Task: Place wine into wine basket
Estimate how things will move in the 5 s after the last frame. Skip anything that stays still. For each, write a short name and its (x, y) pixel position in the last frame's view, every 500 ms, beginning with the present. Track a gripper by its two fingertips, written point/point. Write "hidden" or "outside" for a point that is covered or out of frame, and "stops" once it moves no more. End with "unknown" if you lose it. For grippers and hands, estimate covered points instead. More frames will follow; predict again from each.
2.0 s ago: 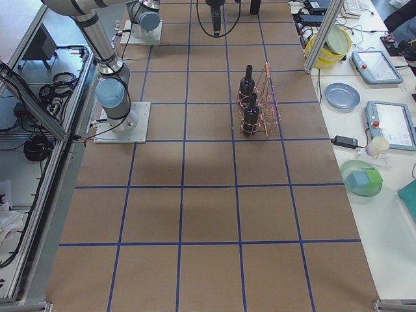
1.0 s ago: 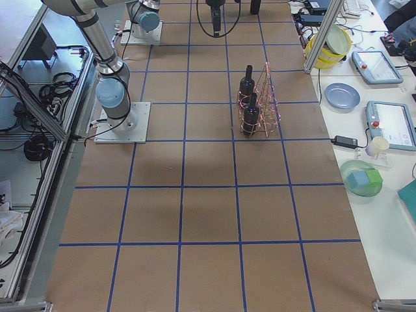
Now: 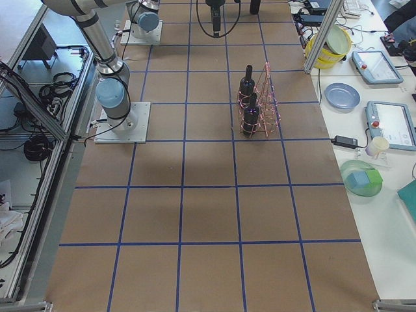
dark wine bottle: (255, 2) (251, 2) (245, 4) (237, 10) (233, 18) (230, 26) (227, 33) stops
robot's left gripper: outside outside outside outside (237, 8)/(237, 10) (234, 16)/(234, 19) (233, 19)/(233, 22) (233, 20)/(234, 23) stops

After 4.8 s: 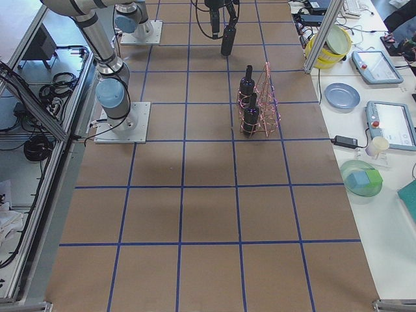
robot's left gripper: (235, 21)/(236, 24) (235, 22)/(236, 25) (235, 22)/(236, 25) (235, 23)/(235, 26) (234, 23)/(235, 26) (232, 19)/(235, 27) (231, 8)/(234, 17) outside outside outside outside
robot's right gripper: (214, 27)/(215, 39) (214, 27)/(215, 40) (214, 27)/(215, 39) (214, 27)/(215, 39) (213, 28)/(214, 40) (213, 28)/(214, 41) (212, 28)/(214, 40) (215, 27)/(216, 40) (216, 27)/(217, 39) (216, 26)/(218, 38) (220, 21)/(220, 34)

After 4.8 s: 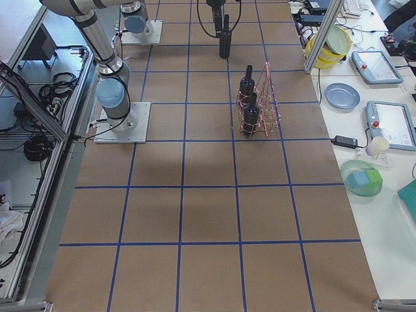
dark wine bottle: (226, 38) (226, 38) (226, 38) (226, 38) (226, 38) (226, 38) (226, 37) (226, 36) (226, 37) (227, 41) (230, 51)
robot's right gripper: (217, 24)/(219, 37) (227, 12)/(225, 25) (231, 5)/(227, 17) (227, 10)/(223, 21) (229, 14)/(227, 24) (229, 16)/(229, 25) (229, 20)/(228, 25) (228, 21)/(228, 24) (230, 16)/(230, 19) (233, 17)/(233, 21) (233, 28)/(234, 32)

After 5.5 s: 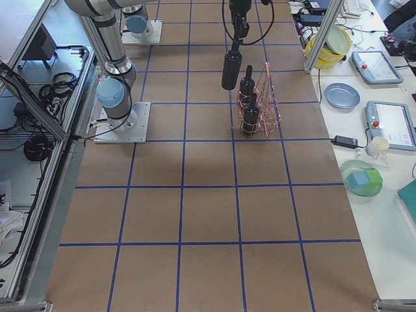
dark wine bottle: (233, 64) (244, 73) (252, 80) (252, 83) (253, 86) (253, 90) (251, 97) (250, 99) stops
robot's right gripper: (237, 39)/(240, 44) (248, 47)/(251, 52) (259, 58)/(261, 63) (258, 63)/(261, 68) (257, 66)/(260, 71) (257, 71)/(260, 75) (256, 77)/(259, 81) (254, 79)/(258, 84) (257, 77)/(262, 83) (254, 62)/(263, 74) (236, 43)/(243, 56)

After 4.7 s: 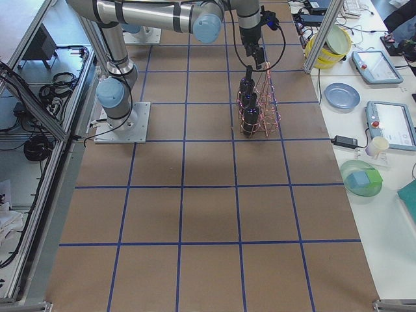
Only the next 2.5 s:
robot's right gripper: (250, 56)/(259, 68) (229, 40)/(235, 53) (224, 37)/(227, 50) (223, 31)/(224, 43) stops

